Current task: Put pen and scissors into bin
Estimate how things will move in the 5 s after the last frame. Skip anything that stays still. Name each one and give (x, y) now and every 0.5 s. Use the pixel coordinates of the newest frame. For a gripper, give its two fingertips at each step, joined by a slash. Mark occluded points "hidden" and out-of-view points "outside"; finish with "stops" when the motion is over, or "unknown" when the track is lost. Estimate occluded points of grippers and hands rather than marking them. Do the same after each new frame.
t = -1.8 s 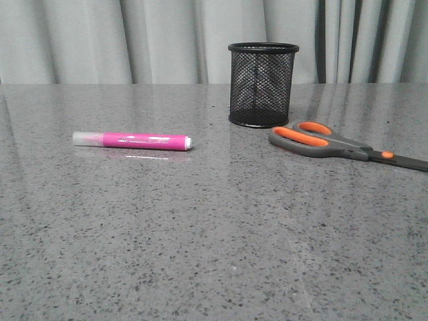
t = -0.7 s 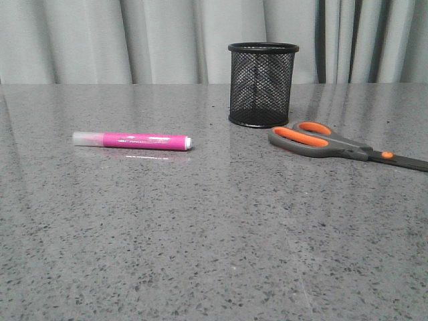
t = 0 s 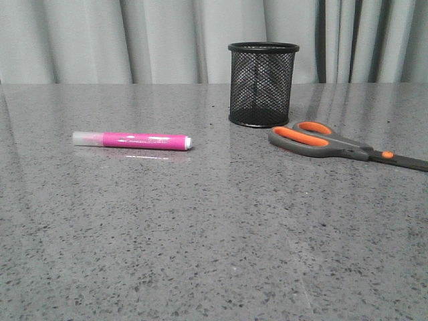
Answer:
pink marker pen: (132, 141) (132, 141) (132, 141) (132, 141) (132, 141) (132, 141) (138, 127) (164, 56) (176, 13) (215, 38) (253, 63)
robot's left gripper: outside outside outside outside (54, 69)/(56, 81) (146, 127)/(138, 148) (153, 148)/(148, 161) (156, 126)/(155, 129) outside (300, 13)/(306, 12) (298, 28)/(313, 28)

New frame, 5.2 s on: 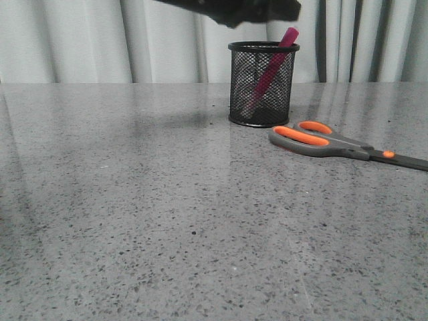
pink marker pen: (269, 74) (268, 73) (267, 72) (267, 72) (267, 72) (267, 72) (267, 72) (267, 72) (266, 72) (263, 73) (260, 72)
grey and orange scissors: (349, 147) (349, 147) (349, 147) (349, 147) (349, 147) (351, 120) (348, 86) (330, 23) (291, 5) (265, 13) (267, 25)
robot's left gripper: (287, 20)/(311, 18) outside outside outside outside stops
robot's right gripper: outside outside (420, 68)/outside (352, 153)/(370, 137) (346, 164)/(362, 147) (352, 165)/(359, 158) (362, 69)/(371, 64) outside outside (257, 0)/outside (265, 32)/(280, 31)

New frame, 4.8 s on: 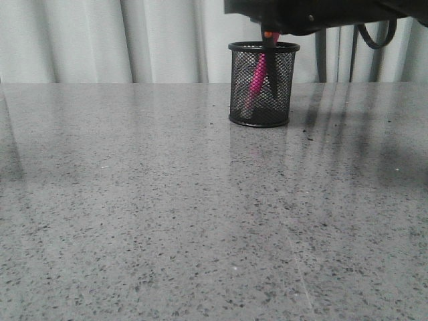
grey and orange scissors: (267, 21) (268, 31) (250, 44) (242, 49) stops
robot's right gripper: (262, 20)/(278, 19) (266, 39)/(281, 38) (265, 14)/(292, 13) outside outside stops

